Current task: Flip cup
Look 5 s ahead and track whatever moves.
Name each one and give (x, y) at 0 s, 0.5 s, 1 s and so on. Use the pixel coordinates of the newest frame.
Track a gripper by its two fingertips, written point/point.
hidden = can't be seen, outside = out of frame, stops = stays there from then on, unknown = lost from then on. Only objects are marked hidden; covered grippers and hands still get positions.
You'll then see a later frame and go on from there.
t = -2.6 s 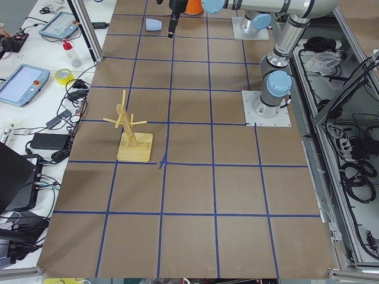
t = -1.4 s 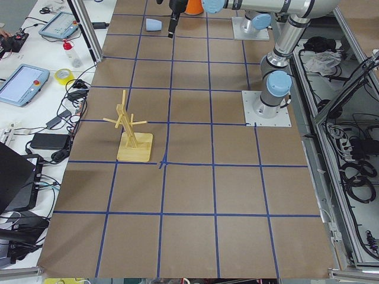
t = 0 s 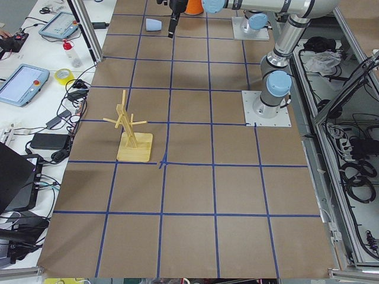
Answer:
light blue cup: (153, 25) (153, 25) (153, 25) (153, 25) (152, 25) (150, 25) (150, 33) (155, 50) (164, 63) (166, 66) (168, 69)
robot's right gripper: (168, 10)/(168, 2) (158, 22)/(160, 15) (157, 30)/(158, 22) (156, 34)/(158, 26) (157, 34)/(158, 27) (154, 33)/(155, 27) (153, 42)/(149, 35) (163, 59)/(154, 52) (172, 71)/(162, 67) (174, 73)/(164, 71) (175, 76)/(164, 73)

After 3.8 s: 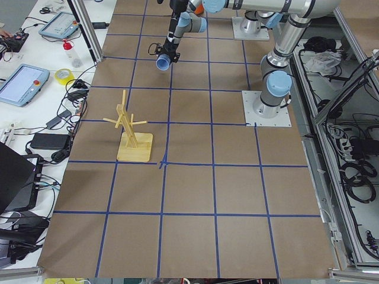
light blue cup: (163, 62) (165, 65) (167, 68) stops
robot's left gripper: (171, 38)/(174, 27) (171, 38)/(174, 27) (171, 38)/(174, 27) (170, 38)/(173, 27) (170, 38)/(173, 27) (170, 38)/(173, 27) (170, 38)/(173, 27) (170, 38)/(173, 27) (170, 38)/(173, 28) (170, 42)/(173, 31) (170, 56)/(172, 44)
robot's right gripper: (170, 68)/(160, 63) (174, 73)/(163, 70) (175, 75)/(164, 73) (175, 75)/(162, 72) (173, 73)/(160, 70) (170, 70)/(157, 66) (167, 51)/(153, 46) (161, 30)/(149, 24) (165, 10)/(157, 2) outside outside

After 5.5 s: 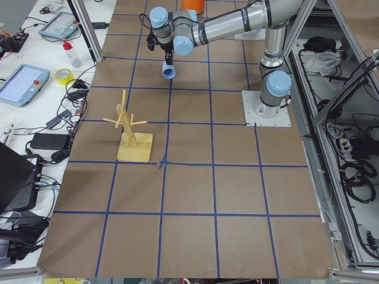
light blue cup: (169, 70) (169, 70) hidden hidden hidden (144, 76) (141, 84) (138, 94) (137, 97) stops
robot's left gripper: (171, 65)/(172, 51) (170, 69)/(170, 54) (170, 72)/(169, 59) (169, 64)/(169, 60) (164, 56)/(164, 55) (148, 66)/(148, 65) (140, 83)/(140, 82) (140, 91)/(141, 90) (136, 87)/(141, 79) (148, 60)/(153, 49) (173, 48)/(175, 35)

